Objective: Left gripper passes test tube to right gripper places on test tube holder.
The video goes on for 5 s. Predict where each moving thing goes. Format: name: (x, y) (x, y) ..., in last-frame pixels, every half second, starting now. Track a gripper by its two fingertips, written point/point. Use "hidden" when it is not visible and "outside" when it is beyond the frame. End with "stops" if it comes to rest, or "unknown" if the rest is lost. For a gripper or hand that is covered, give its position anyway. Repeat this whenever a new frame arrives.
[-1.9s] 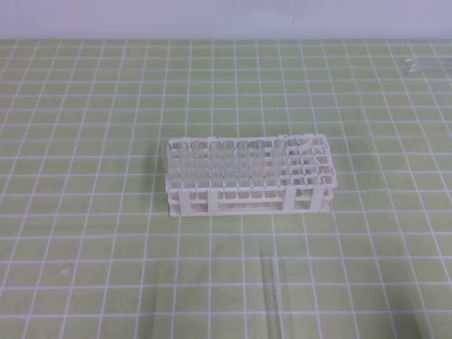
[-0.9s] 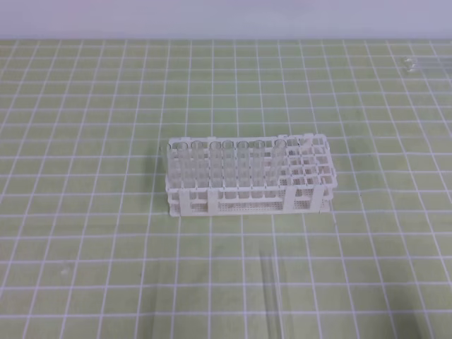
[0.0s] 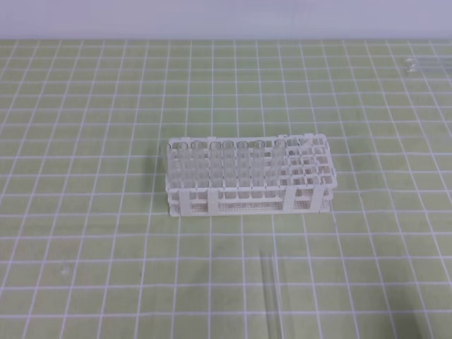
clear glass test tube: (271, 298) (271, 298) (271, 298) (271, 298) (271, 298) (271, 298) (271, 298) (271, 298) (271, 298) (271, 298) (271, 284)
left gripper: outside outside outside outside (140, 297)/(178, 308) (203, 298)/(242, 292) (243, 311)/(286, 311) (245, 328)/(293, 335) (253, 338)/(298, 338) (261, 338)/(293, 338) (260, 321)/(288, 324)

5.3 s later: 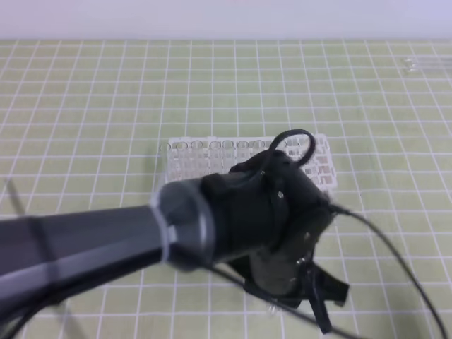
clear glass test tube: (271, 263) (264, 269) (259, 273) (260, 270) (262, 268) (265, 266) (271, 266) (275, 267) (279, 268) (279, 267) (298, 279)
left gripper: (261, 294)/(286, 301) (242, 304)/(261, 315) (226, 310)/(242, 324) (227, 301)/(242, 316) (227, 292)/(242, 308) (230, 286)/(244, 303) (239, 288)/(253, 306) (243, 290)/(258, 308) (248, 292)/(262, 310) (249, 290)/(263, 309) (268, 304)/(279, 319)

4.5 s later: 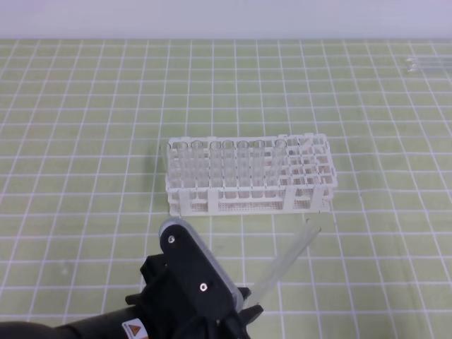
clear glass test tube: (279, 267) (298, 279) (317, 291) (334, 297) (341, 275) (348, 254) (357, 240) (370, 235) stops
left gripper: (249, 290)/(263, 309) (268, 304)/(279, 319) (286, 317)/(296, 330) (303, 324)/(311, 336) (312, 307)/(322, 322) (321, 291)/(333, 308) (333, 279)/(347, 298) (350, 274)/(365, 293) (352, 272)/(367, 290) stops
right gripper: outside outside outside (340, 234)/(348, 197) (340, 234)/(348, 197) (340, 234)/(348, 197) (340, 232)/(349, 196) (340, 227)/(350, 193) (343, 216)/(352, 193) (345, 211)/(352, 196) (344, 212)/(351, 197)

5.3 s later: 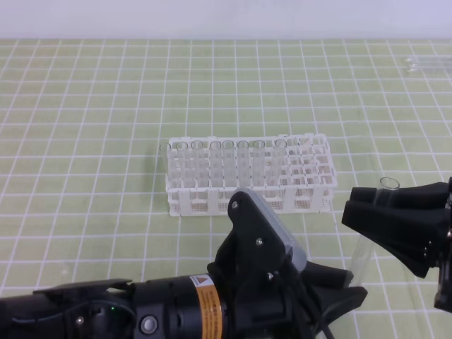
clear glass test tube: (370, 237) (374, 228) (378, 219) (386, 196) (374, 170) (356, 143) (336, 127) (310, 147) (309, 140) (325, 123) (337, 108)
left gripper: (352, 274)/(367, 292) (264, 242)/(280, 258) (177, 209)/(193, 225) (49, 243)/(65, 264) (22, 253)/(37, 276) stops
right gripper: (344, 213)/(351, 198) (352, 201)/(360, 187) (360, 189)/(370, 177) (366, 169)/(377, 157) (353, 146)/(363, 133) (335, 123)/(344, 109) (314, 110)/(321, 96) (285, 133)/(292, 119) (285, 125)/(292, 112) (303, 105)/(313, 94) (316, 87)/(329, 78)

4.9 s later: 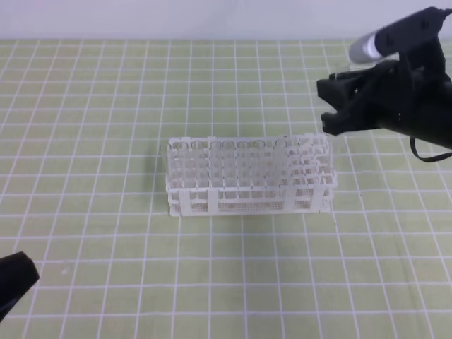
clear glass test tube: (338, 108) (330, 108) (315, 115) (295, 134) (289, 145) (291, 149) (292, 163) (292, 170) stops
right gripper: (318, 88)/(330, 79) (310, 83)/(324, 75) (296, 88)/(311, 80) (277, 109)/(290, 100) (271, 121)/(284, 112) (274, 125)/(287, 117) (272, 129)/(291, 118) outside outside outside outside

